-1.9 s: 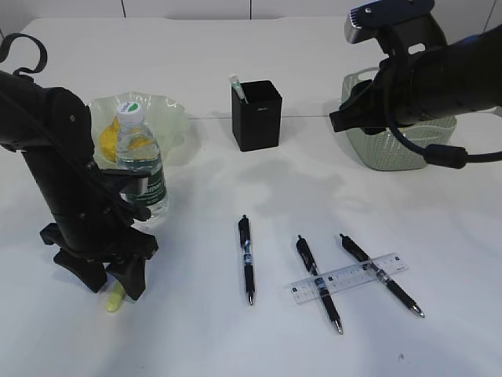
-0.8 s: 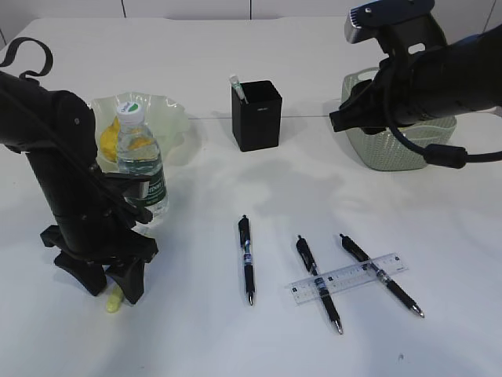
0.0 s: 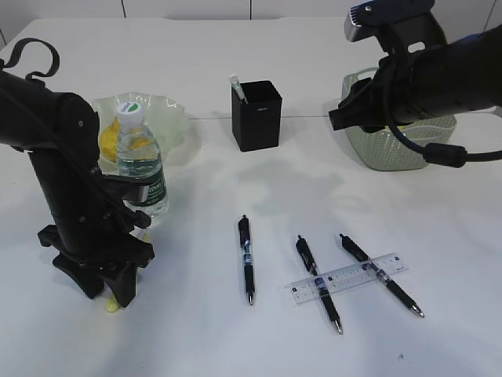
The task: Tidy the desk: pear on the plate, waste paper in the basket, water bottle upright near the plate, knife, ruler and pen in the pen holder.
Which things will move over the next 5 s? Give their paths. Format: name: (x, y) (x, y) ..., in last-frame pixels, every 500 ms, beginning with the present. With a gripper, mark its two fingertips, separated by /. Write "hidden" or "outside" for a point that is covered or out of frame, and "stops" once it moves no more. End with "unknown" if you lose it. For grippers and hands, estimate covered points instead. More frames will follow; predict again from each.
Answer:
yellow pen-shaped utility knife: (130, 271) (127, 270) (125, 269) (124, 269) (122, 268) (123, 268) (123, 268) (123, 269) (122, 270) (119, 276) (115, 280)
robot's left gripper: (98, 296)/(125, 302) (91, 289)/(117, 297) (88, 287)/(114, 295) (85, 283)/(108, 292) (86, 284)/(109, 292) (99, 286)/(120, 296) (100, 286)/(115, 294) (104, 287)/(111, 291) (103, 289)/(110, 292) (101, 293)/(108, 297) (93, 305)/(101, 308)
robot's right gripper: (344, 113)/(359, 106) (343, 110)/(358, 103) (343, 108)/(358, 101) (342, 106)/(357, 99) (342, 105)/(357, 99) (342, 105)/(357, 98) (342, 105)/(357, 98) (342, 105)/(357, 98) (342, 105)/(357, 99) (347, 93)/(362, 86) (348, 95)/(364, 88)

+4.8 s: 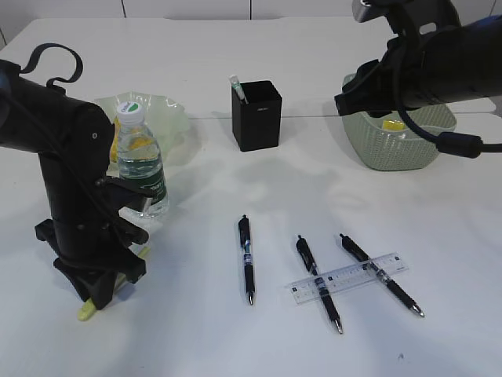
yellow pen-shaped utility knife: (115, 282) (114, 277) (113, 263) (116, 242) (120, 216) (130, 167) (139, 123) (146, 78) (150, 22) hidden (194, 22)
robot's left gripper: (96, 301)/(103, 304) (92, 305)/(100, 308) (92, 284)/(100, 287) (95, 267)/(104, 270) (100, 242)/(109, 245) (115, 196)/(124, 199) (127, 153)/(137, 156) (139, 112)/(148, 113) (147, 58)/(156, 60) (149, 12)/(159, 15) (172, 44)/(182, 47)
robot's right gripper: (348, 95)/(364, 88) (348, 95)/(364, 88) (348, 95)/(364, 88) (348, 95)/(364, 88) (348, 95)/(364, 88) (347, 92)/(363, 86) (346, 90)/(362, 84) (346, 90)/(361, 84) (344, 85)/(360, 79) stops

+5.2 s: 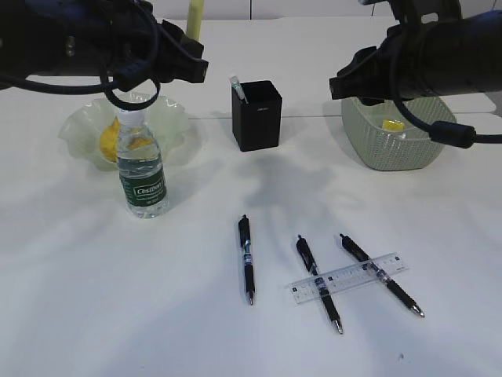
yellow pen-shaped utility knife: (194, 22) (202, 29) (209, 37) (212, 33) (213, 34) (222, 36) (236, 38) (258, 38) (267, 39) (275, 41) (281, 43)
robot's left gripper: (191, 49)/(200, 52) (197, 50)/(206, 53) (204, 66)/(213, 69) (208, 63)/(216, 67) (210, 56)/(218, 59) (214, 63)/(223, 66) (233, 63)/(242, 66) (256, 59)/(265, 63) (268, 61)/(277, 65) (273, 62)/(282, 66) (285, 65)/(294, 69)
robot's right gripper: (342, 82)/(358, 76) (337, 74)/(357, 70) (326, 68)/(358, 65) (310, 47)/(342, 48) (284, 21)/(318, 22) (268, 9)/(302, 10) outside outside (259, 0)/outside stops

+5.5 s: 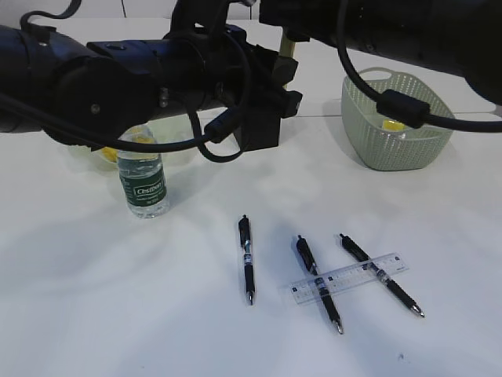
yellow pen-shaped utility knife: (287, 45) (286, 44) (287, 43) (287, 43) (287, 43) (286, 40) (281, 34) (281, 34) (281, 33) (281, 41) (278, 45)
robot's left gripper: (285, 64)/(295, 69) (285, 64)/(295, 69) (285, 64)/(294, 68) (285, 63)/(295, 67) (286, 62)/(295, 66) (285, 61)/(296, 66) (283, 53)/(301, 61) (276, 51)/(308, 65) (269, 54)/(303, 69) (256, 59)/(289, 74) (251, 53)/(284, 68)

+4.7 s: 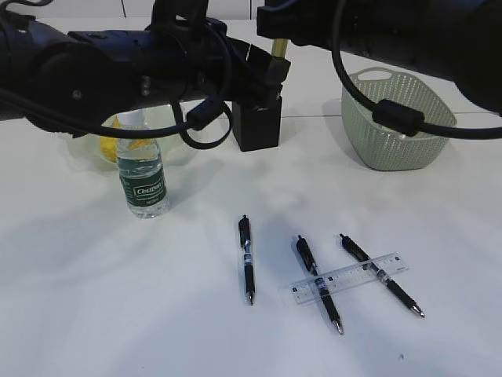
yellow pen-shaped utility knife: (280, 45) (280, 43) (293, 32) (290, 41) (293, 41) (304, 38) (311, 36) (310, 35) (307, 33) (304, 34) (300, 43)
robot's left gripper: (254, 54)/(287, 68) (250, 57)/(283, 72) (246, 56)/(279, 71) (235, 68)/(268, 85) (226, 73)/(258, 91) (224, 72)/(256, 92) (215, 72)/(247, 92) (164, 39)/(199, 55) outside/(134, 3) outside outside/(17, 30)
robot's right gripper: (270, 1)/outside outside outside (281, 6)/(289, 4) (286, 5)/(294, 3) (302, 2)/(311, 0) (303, 2)/outside outside outside (298, 0)/outside (293, 9)/(301, 6)

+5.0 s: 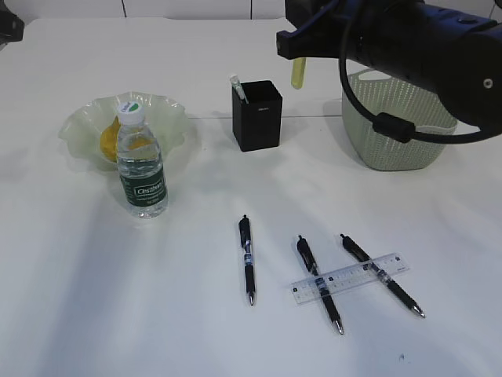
yellow pen-shaped utility knife: (300, 42) (295, 46) (277, 28) (270, 21) (278, 31) (274, 35) (269, 38) (266, 47) (265, 57) stops
robot's left gripper: outside/(17, 27) outside/(34, 40) stops
robot's right gripper: (293, 9)/(301, 6) (283, 14)/(291, 11) outside outside (271, 6)/(277, 4) (259, 19)/(266, 17) (260, 20)/(266, 18) (260, 35)/(265, 34) (260, 38)/(266, 37) (260, 43)/(266, 41) (260, 42)/(266, 41)

